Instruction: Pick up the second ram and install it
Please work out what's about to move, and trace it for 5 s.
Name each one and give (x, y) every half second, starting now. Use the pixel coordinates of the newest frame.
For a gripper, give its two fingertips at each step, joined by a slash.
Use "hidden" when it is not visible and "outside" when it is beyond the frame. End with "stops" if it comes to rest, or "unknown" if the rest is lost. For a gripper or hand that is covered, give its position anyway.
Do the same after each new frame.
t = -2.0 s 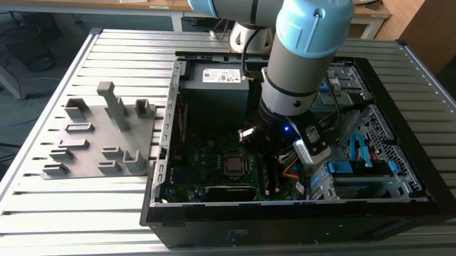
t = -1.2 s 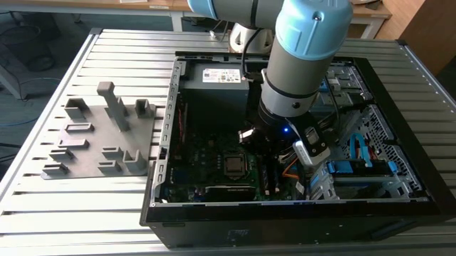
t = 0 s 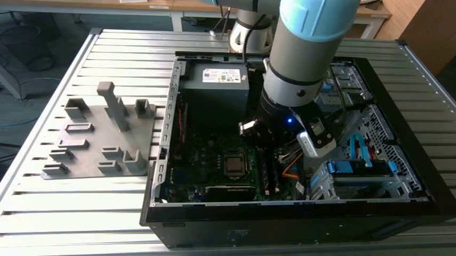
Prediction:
gripper: (268, 155)/(263, 155) (269, 146)/(265, 147) (268, 142)/(268, 142) (268, 142)/(268, 142) (268, 142)/(268, 142) (267, 144)/(267, 144) (267, 144)/(266, 144) (265, 141)/(265, 141) (264, 139)/(264, 139) stops

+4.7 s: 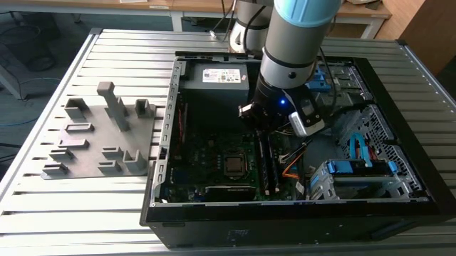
gripper: (263, 138)/(263, 138) (262, 140)/(262, 140) (262, 141)/(262, 141) (262, 140)/(262, 140) (263, 140)/(262, 140) (264, 147)/(263, 147) (265, 155)/(265, 155) (266, 163)/(266, 163) (266, 168)/(266, 168) stops

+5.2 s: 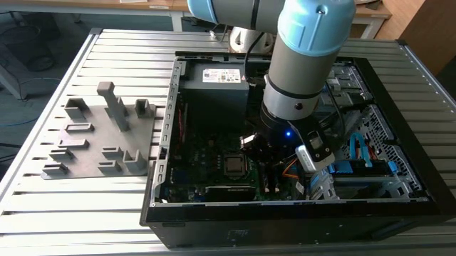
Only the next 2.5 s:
gripper: (266, 170)/(266, 170) (266, 170)/(266, 170) (267, 165)/(267, 165) (267, 161)/(267, 161) (266, 156)/(266, 156) (267, 153)/(267, 153)

